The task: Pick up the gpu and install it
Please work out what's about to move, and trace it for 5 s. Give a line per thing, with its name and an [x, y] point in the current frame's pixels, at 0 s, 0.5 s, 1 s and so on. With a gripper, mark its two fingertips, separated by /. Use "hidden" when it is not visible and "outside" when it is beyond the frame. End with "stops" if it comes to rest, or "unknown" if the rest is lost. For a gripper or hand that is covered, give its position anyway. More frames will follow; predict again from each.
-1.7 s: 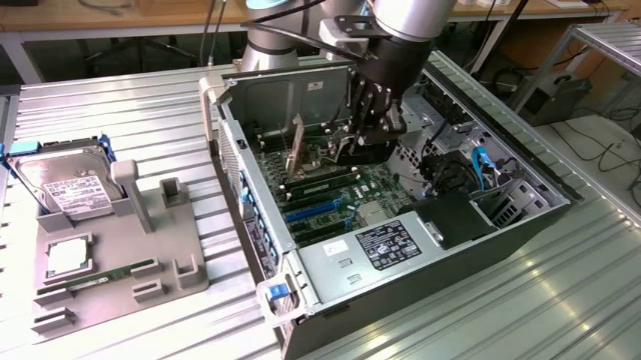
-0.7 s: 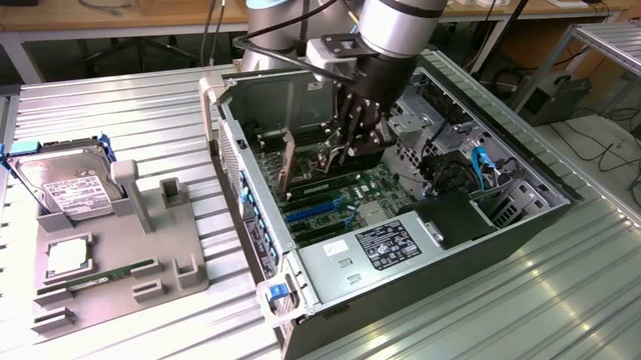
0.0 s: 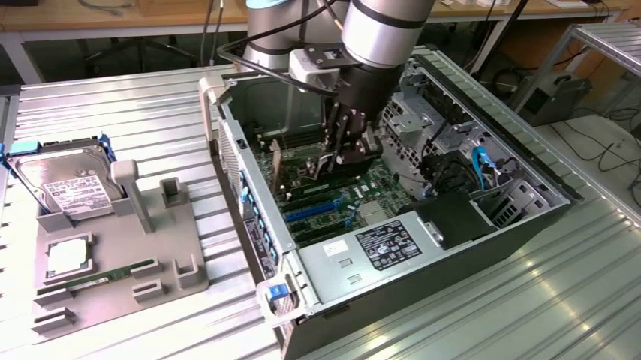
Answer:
graphics card with metal bracket: [324, 168] [320, 174] [317, 179] [315, 182] [314, 186] [313, 190] [311, 193] [311, 196] stops
gripper: [331, 161]/[336, 169] [328, 165]/[332, 174] [327, 169]/[331, 177] [325, 175]/[330, 183] [324, 180]/[329, 188] [322, 184]/[327, 192] [321, 185]/[326, 193] [320, 187]/[325, 195] [319, 189]/[323, 197] [318, 190]/[322, 198] [315, 193]/[320, 202]

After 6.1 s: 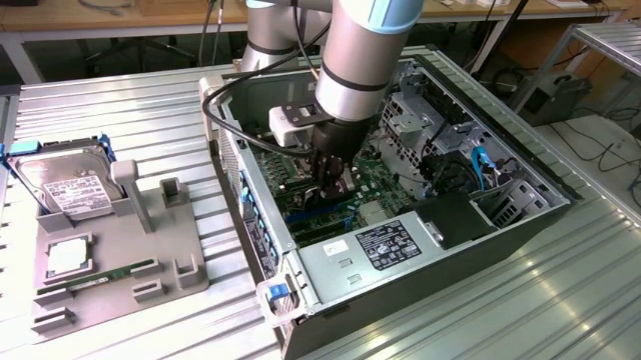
gripper: [315, 193]/[320, 201] [315, 193]/[320, 201] [316, 194]/[320, 202] [315, 195]/[320, 203] [315, 196]/[320, 204] [315, 196]/[320, 204] [314, 192]/[322, 207] [315, 184]/[324, 199] [315, 182]/[321, 191] [313, 187]/[313, 188] [312, 191]/[312, 191]

